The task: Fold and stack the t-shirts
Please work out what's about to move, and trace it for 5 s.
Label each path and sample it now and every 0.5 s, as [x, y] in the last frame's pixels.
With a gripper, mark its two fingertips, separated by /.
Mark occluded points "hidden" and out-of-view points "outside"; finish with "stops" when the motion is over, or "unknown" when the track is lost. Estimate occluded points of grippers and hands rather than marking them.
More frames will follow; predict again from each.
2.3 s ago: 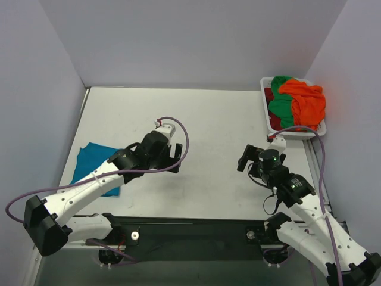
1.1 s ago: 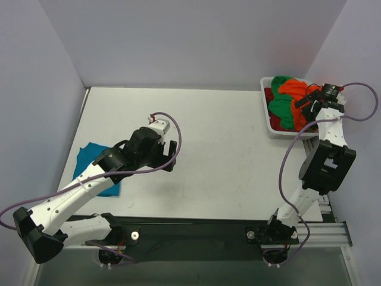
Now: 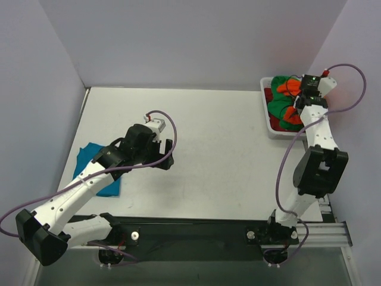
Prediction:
orange t-shirt: [302, 101] [284, 104] [231, 132] [198, 148] [198, 148] [197, 148] [196, 144] [199, 132] [210, 118] [179, 141] [168, 150]
robot's left gripper: [153, 156]/[173, 161] [152, 156]/[172, 160] [143, 151]/[163, 151] [145, 171]/[163, 167] [163, 175]/[180, 173] [154, 167]/[171, 163] [160, 158]/[169, 155] [159, 121]/[159, 121] [170, 79]/[170, 79] [136, 94]/[151, 86] [136, 148]/[150, 143]
robot's right gripper: [300, 104]/[301, 105] [291, 75]/[293, 76] [236, 94]/[250, 97] [224, 162]/[238, 165] [239, 174]/[250, 179] [237, 184]/[240, 185] [238, 154]/[238, 154] [273, 121]/[273, 121] [296, 106]/[296, 106] [192, 171]/[192, 171] [175, 168]/[188, 168]

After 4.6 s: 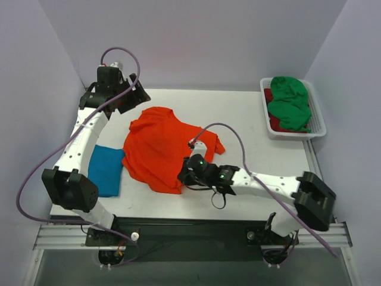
orange t-shirt: [168, 150] [168, 150] [168, 150] [168, 150] [168, 150] [166, 142] [184, 128] [191, 133] [190, 116] [202, 95] [188, 136]
robot's left gripper: [134, 106]/[149, 97] [144, 164]/[158, 160] [160, 180]/[172, 181] [164, 180]/[174, 182] [171, 179]/[172, 179] [159, 153]/[159, 153] [118, 104]/[118, 104] [110, 91]/[110, 91] [117, 46]/[117, 46] [117, 88]/[117, 88] [131, 160]/[131, 160]
robot's right gripper: [179, 175]/[179, 175] [199, 148]/[212, 151] [227, 147]/[239, 153] [222, 143]/[233, 148] [219, 145]/[227, 150] [222, 145]/[222, 145] [274, 104]/[274, 104] [289, 103]/[289, 103] [272, 65]/[272, 65] [265, 104]/[265, 104] [243, 171]/[251, 177]

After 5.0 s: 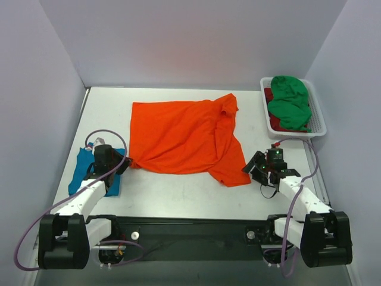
orange t-shirt: [188, 139] [188, 139] [189, 139] [191, 139] [194, 147] [195, 149] [195, 150] [194, 151] [194, 152] [193, 146] [192, 143]
robot's left gripper: [130, 160]/[130, 160] [128, 159]/[128, 159] [128, 159]/[128, 159] [128, 160]/[128, 160] [125, 167]/[125, 167] [125, 175]/[125, 175] [125, 175]/[125, 175] [124, 176]/[124, 176] [122, 174]/[123, 173] [129, 156]/[130, 155] [130, 152]/[131, 151]
robot's right gripper: [243, 170]/[252, 176] [246, 139]/[252, 143] [235, 143]/[239, 145] [250, 159]/[251, 159] [255, 178]/[256, 178] [245, 183]/[252, 189] [243, 199]/[248, 204] [249, 199]/[249, 199] [254, 193]/[254, 193] [249, 156]/[249, 156] [246, 141]/[246, 141]

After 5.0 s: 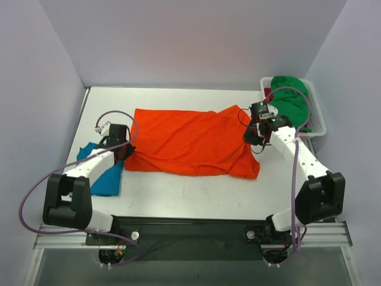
folded blue t-shirt: [98, 170] [98, 170] [98, 170] [98, 170] [96, 171] [91, 174] [87, 176] stops
robot's left gripper: [130, 152]/[131, 151] [128, 150]/[129, 149] [131, 146]/[132, 145] [126, 150]/[136, 140] [120, 163]/[132, 151] [111, 169]/[121, 155] [117, 167]/[127, 156] [123, 174]/[132, 165] [126, 168]/[131, 163] [128, 165]/[129, 164] [123, 165]/[124, 165]
robot's right gripper: [246, 141]/[246, 141] [250, 137]/[250, 137] [250, 134]/[250, 134] [248, 134]/[251, 136] [244, 144]/[253, 150] [243, 162]/[252, 169] [252, 169]/[258, 175] [253, 171]/[257, 175] [251, 170]/[256, 174] [256, 171]/[256, 172] [262, 173]/[263, 173]

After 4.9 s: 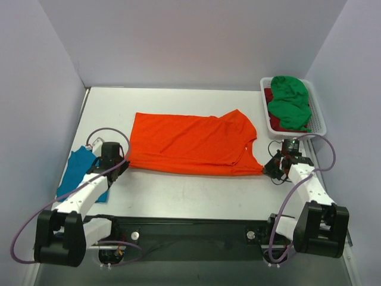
orange t-shirt: [194, 145] [191, 157] [190, 157] [190, 157] [190, 157] [190, 157] [189, 157] [189, 157] [189, 157] [190, 157] [193, 158]
robot's left gripper: [124, 164]/[125, 164] [116, 181]/[121, 175] [118, 176]/[128, 167] [123, 173]/[133, 164] [125, 172]/[135, 164] [126, 172]/[136, 164] [127, 170]/[137, 162] [124, 162]/[133, 155] [122, 165]/[131, 157] stops
robot's right gripper: [263, 171]/[263, 172] [260, 182]/[265, 188] [237, 170]/[245, 174] [225, 173]/[231, 175] [223, 173]/[227, 175] [217, 161]/[217, 162] [205, 152]/[210, 153] [216, 154]/[228, 156] [241, 181]/[251, 188] [247, 174]/[254, 183] [252, 179]/[259, 188]

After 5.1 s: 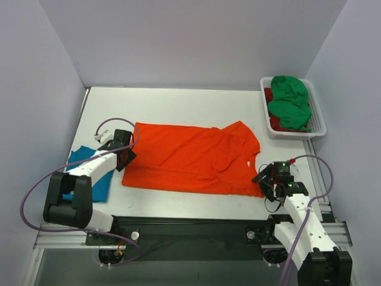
orange t-shirt: [193, 159] [193, 159] [193, 159] [193, 159] [193, 159] [193, 159] [194, 154] [192, 146] [188, 143] [191, 115] [190, 82]
robot's left gripper: [121, 166]/[130, 158] [126, 144]/[135, 136] [128, 141]/[139, 132] [115, 175]/[128, 163] [115, 193]/[126, 180] [124, 185]/[129, 178] [128, 174]/[128, 174] [109, 126]/[109, 126] [104, 107]/[104, 107] [110, 73]/[110, 73] [116, 109]/[116, 109]
robot's right gripper: [253, 181]/[261, 191] [246, 143]/[257, 149] [248, 146]/[258, 151] [247, 179]/[256, 187] [248, 190]/[255, 200] [252, 188]/[256, 196] [253, 180]/[253, 180] [268, 139]/[268, 139] [276, 111]/[276, 111] [266, 67]/[266, 67] [256, 114]/[256, 114]

